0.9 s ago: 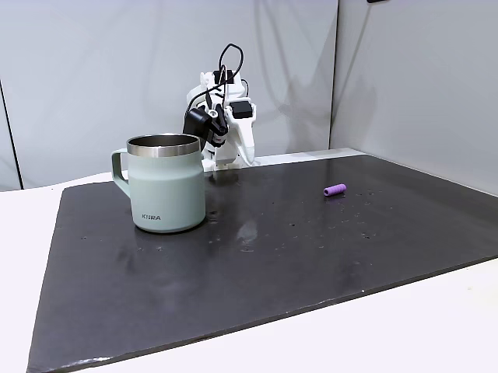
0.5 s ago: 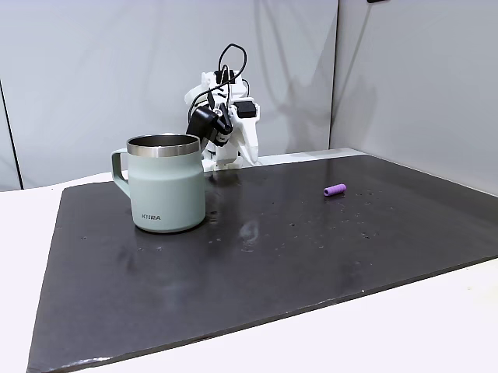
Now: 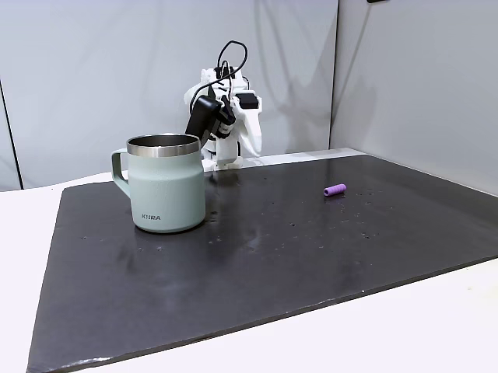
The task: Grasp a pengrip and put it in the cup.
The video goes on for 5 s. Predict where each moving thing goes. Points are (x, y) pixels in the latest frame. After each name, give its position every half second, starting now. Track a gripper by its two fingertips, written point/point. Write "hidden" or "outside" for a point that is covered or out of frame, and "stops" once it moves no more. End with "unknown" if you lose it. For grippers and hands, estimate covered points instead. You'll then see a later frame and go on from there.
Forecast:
purple pen grip: (335, 190) (335, 190) (335, 190) (335, 190) (334, 189) (332, 189) (331, 188) (307, 166) (250, 111) (206, 99) (179, 92)
white robot gripper: (259, 155)/(257, 156) (273, 125)/(272, 127) (306, 133)/(300, 135) (332, 149)/(322, 149) (340, 170)/(328, 167) (337, 180)/(328, 177) (334, 190)/(328, 187) (309, 168)/(303, 164) (252, 111)/(247, 111) (207, 100)/(204, 102) (182, 83)/(178, 94)

